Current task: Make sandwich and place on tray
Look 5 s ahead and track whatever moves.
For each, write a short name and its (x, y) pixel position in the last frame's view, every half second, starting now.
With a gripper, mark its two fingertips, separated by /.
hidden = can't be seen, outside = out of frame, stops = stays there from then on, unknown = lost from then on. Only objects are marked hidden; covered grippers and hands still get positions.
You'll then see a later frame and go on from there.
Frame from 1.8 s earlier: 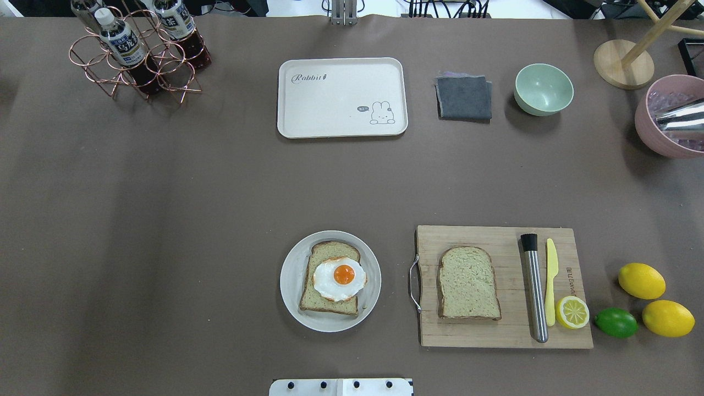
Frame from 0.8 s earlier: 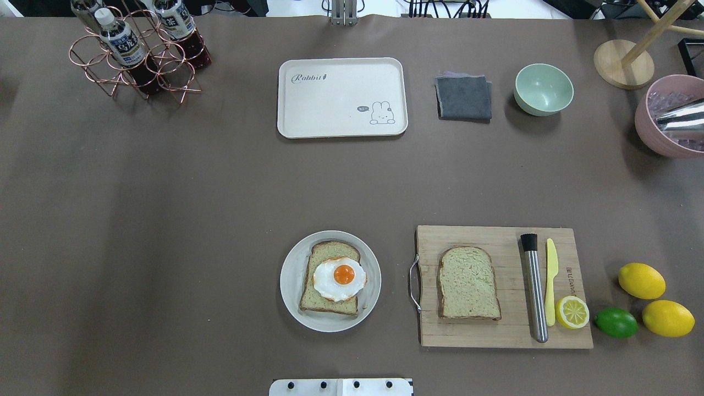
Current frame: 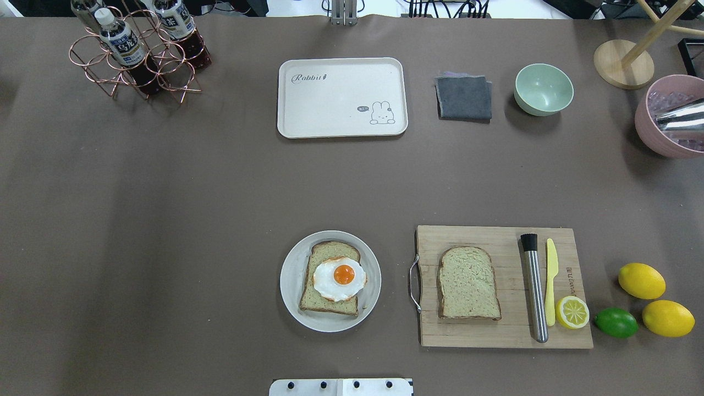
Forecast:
robot's left gripper: outside outside outside outside outside (56, 137)/(90, 144) (147, 179)/(181, 182) (179, 191)/(215, 194) (185, 189)/(221, 192) stops
robot's right gripper: outside outside outside outside outside (632, 166)/(670, 163) (545, 206)/(585, 210) (491, 254)/(530, 257) (481, 284)/(516, 286) (483, 295)/(511, 297) (483, 300)/(510, 301)

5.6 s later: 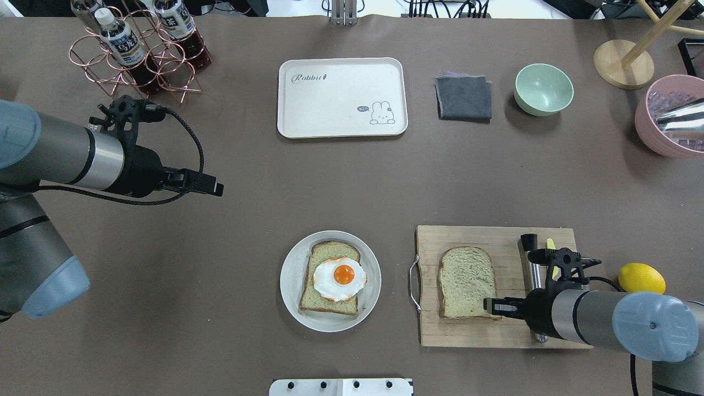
plain bread slice: (469, 283) (464, 280) (462, 263) (418, 254) (356, 260) (336, 277) (333, 276) (329, 275) stops
robot's right gripper: (483, 303)/(501, 304) (485, 302)/(488, 302) (484, 283)/(487, 283) (441, 271)/(443, 271) (377, 284)/(379, 284) (359, 302)/(361, 302) (353, 304)/(355, 304) (350, 301)/(352, 301) (345, 295)/(349, 296) (336, 281)/(367, 283) (396, 213)/(439, 220)

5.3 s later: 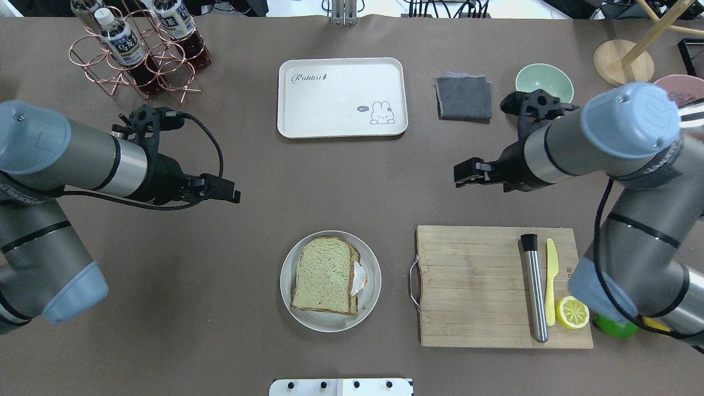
plain bread slice: (323, 275) (323, 275) (323, 275) (323, 275) (323, 275) (323, 275) (327, 273) (330, 257) (330, 213) (333, 153) (338, 122)
round white plate: (330, 280) (330, 280) (330, 280) (330, 280) (330, 280) (330, 280) (333, 279) (336, 263) (337, 220) (340, 159) (343, 128)
plain bread slice: (331, 279) (331, 279) (331, 279) (331, 279) (331, 279) (331, 279) (334, 278) (337, 262) (337, 219) (340, 158) (343, 127)
fried egg: (339, 278) (339, 278) (339, 278) (339, 278) (339, 278) (339, 278) (342, 277) (346, 261) (347, 217) (348, 155) (350, 125)
robot's left gripper: (202, 198)/(239, 198) (243, 222)/(282, 221) (267, 253)/(306, 253) (264, 262)/(294, 262) (271, 271)/(288, 272) (276, 275)/(290, 275) (288, 273)/(289, 273) (290, 263)/(291, 263) (289, 219)/(290, 219) (291, 147)/(292, 147) (297, 92)/(298, 92)
robot's right gripper: (466, 181)/(510, 184) (639, 148)/(682, 140) outside outside outside outside outside outside outside stops

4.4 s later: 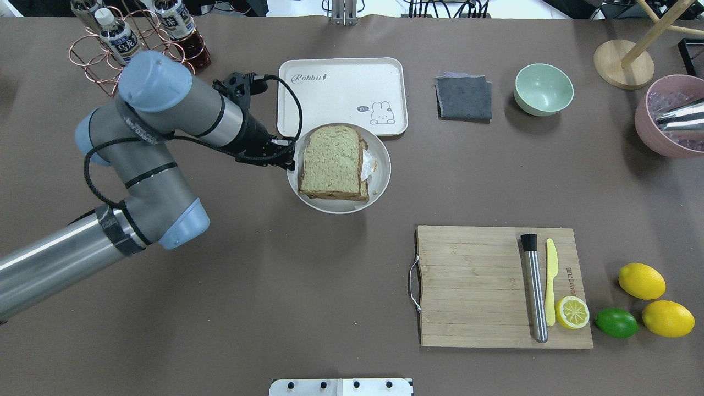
plain bread slice: (332, 162) (337, 131) (341, 100) (345, 69) (349, 80) stops
round white plate: (339, 168) (342, 137) (345, 105) (348, 74) (349, 86) stops
plain bread slice: (339, 167) (342, 136) (345, 105) (348, 74) (352, 85) stops
fried egg: (348, 164) (349, 133) (351, 102) (353, 72) hidden hidden hidden hidden hidden hidden hidden
robot's left gripper: (291, 168)/(293, 168) (295, 104)/(296, 103) (299, 75)/(300, 75) (306, 76)/(307, 76) (299, 76)/(323, 73) (274, 87)/(310, 81) (212, 126)/(252, 120) (93, 143)/(136, 145) outside outside outside

